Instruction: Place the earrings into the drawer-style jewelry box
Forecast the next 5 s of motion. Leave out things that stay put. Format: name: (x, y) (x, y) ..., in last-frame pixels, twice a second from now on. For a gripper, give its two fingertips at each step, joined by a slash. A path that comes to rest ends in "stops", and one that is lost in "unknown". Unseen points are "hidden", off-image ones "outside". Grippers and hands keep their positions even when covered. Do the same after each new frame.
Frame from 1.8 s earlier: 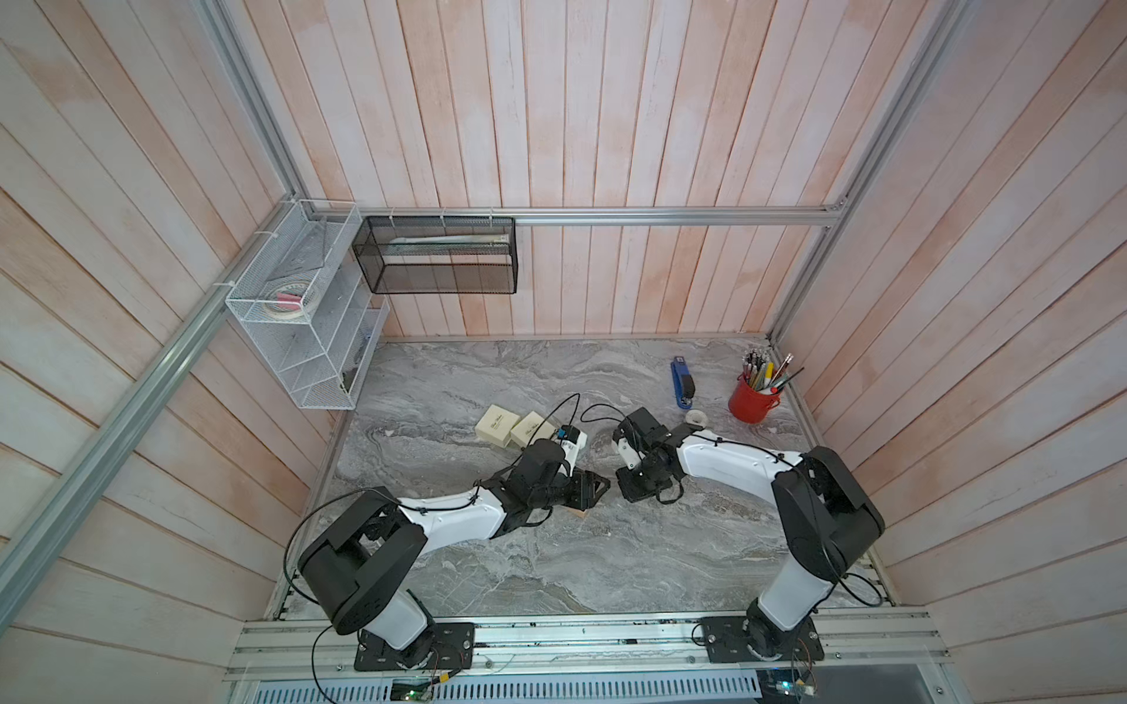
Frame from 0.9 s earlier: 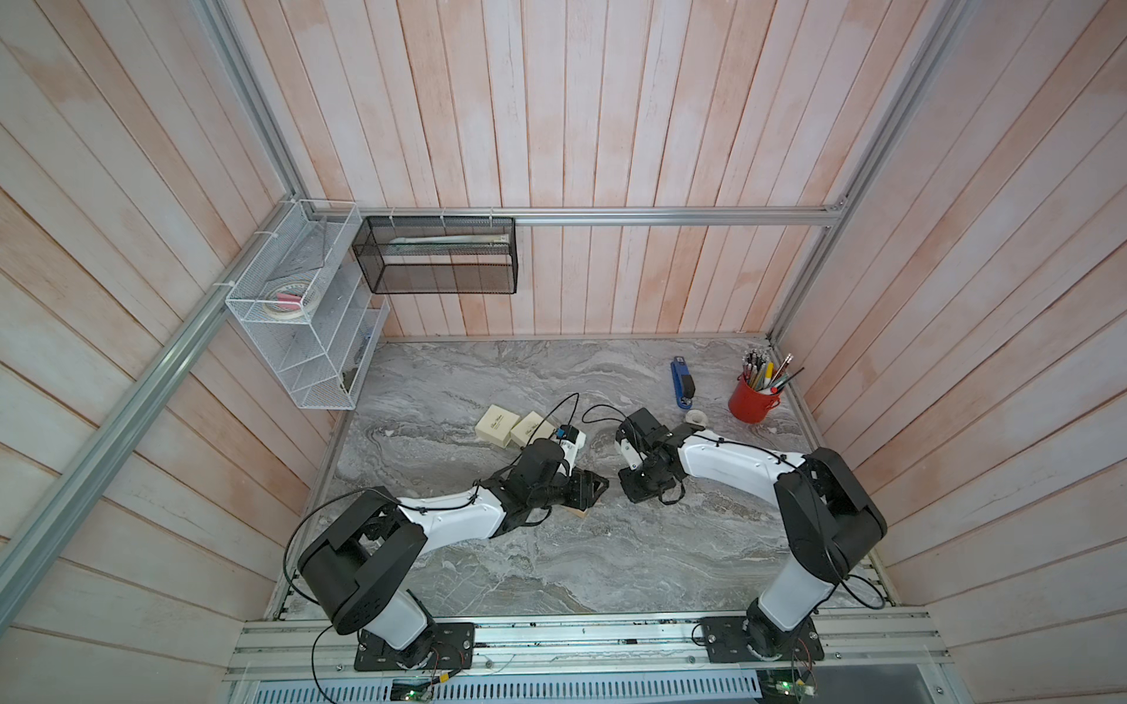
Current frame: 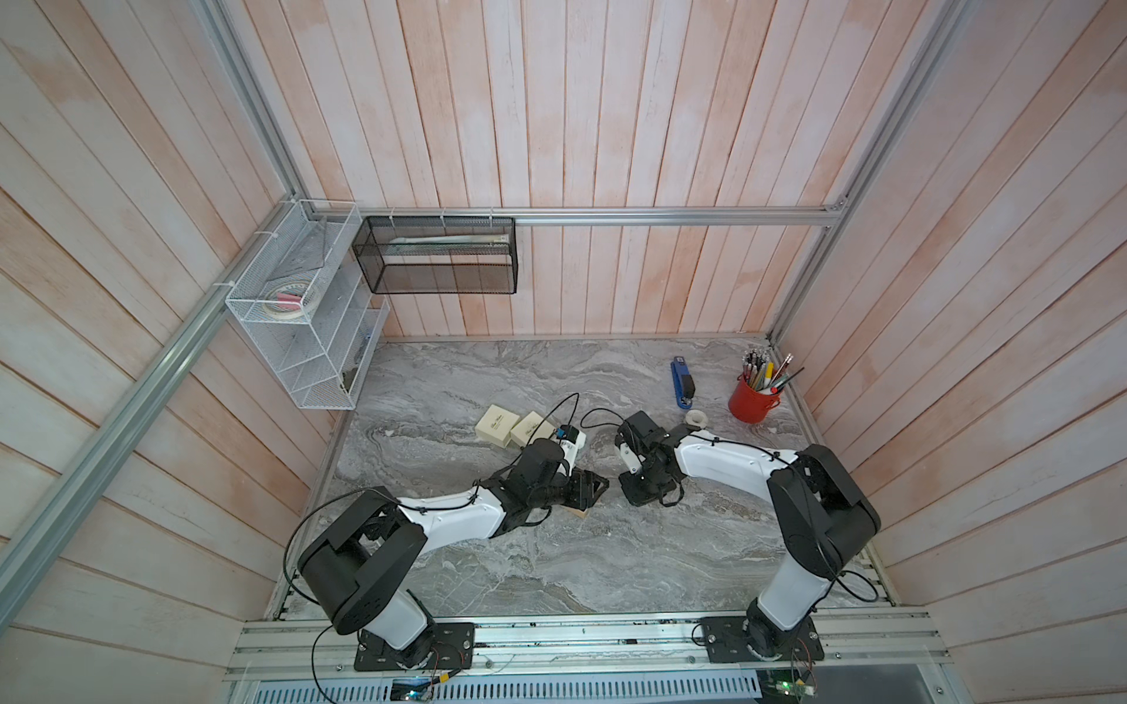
robot's left gripper: (589, 481)/(608, 484) (589, 481)/(608, 484) (590, 481)/(608, 485) (590, 481)/(608, 485) (574, 472)/(592, 474) (539, 494)/(566, 490) (538, 491)/(568, 484) (549, 463)/(577, 457) (564, 453)/(591, 448) (538, 474)/(565, 468) (538, 494)/(558, 486)
robot's right gripper: (630, 501)/(638, 498) (629, 500)/(635, 497) (631, 502)/(634, 501) (631, 502)/(631, 502) (628, 485)/(628, 485) (628, 444)/(628, 444) (632, 424)/(632, 424) (643, 431)/(643, 431) (652, 438)/(652, 438) (615, 454)/(615, 454) (585, 468)/(585, 468)

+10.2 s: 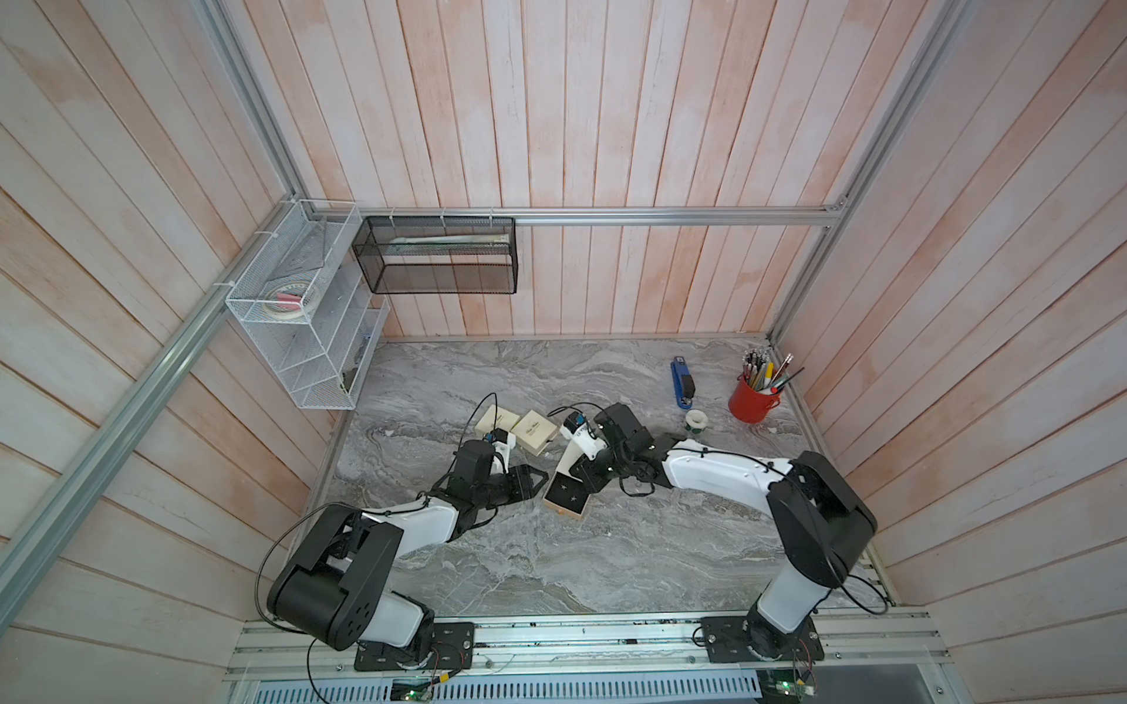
cream drawer-style jewelry box: (574, 477) (576, 477) (576, 477) (576, 477) (577, 473) (581, 467) (587, 462) (593, 456) stops
robot's left gripper: (533, 481)/(547, 477) (549, 501)/(564, 501) (557, 511)/(557, 511) (548, 519)/(549, 519) (554, 509)/(554, 509) (567, 491)/(567, 491) (576, 483)/(576, 483) (569, 471)/(583, 472) (493, 414)/(536, 409) (426, 431)/(472, 422) (412, 433)/(457, 426)
robot's right gripper: (571, 472)/(571, 472) (608, 431)/(609, 431) (602, 425)/(602, 425) (594, 441)/(594, 441) (591, 446)/(591, 446) (590, 447)/(590, 447) (596, 446)/(596, 446) (610, 433)/(618, 431) (658, 399)/(692, 397) (728, 416)/(772, 428) (731, 429)/(776, 440)

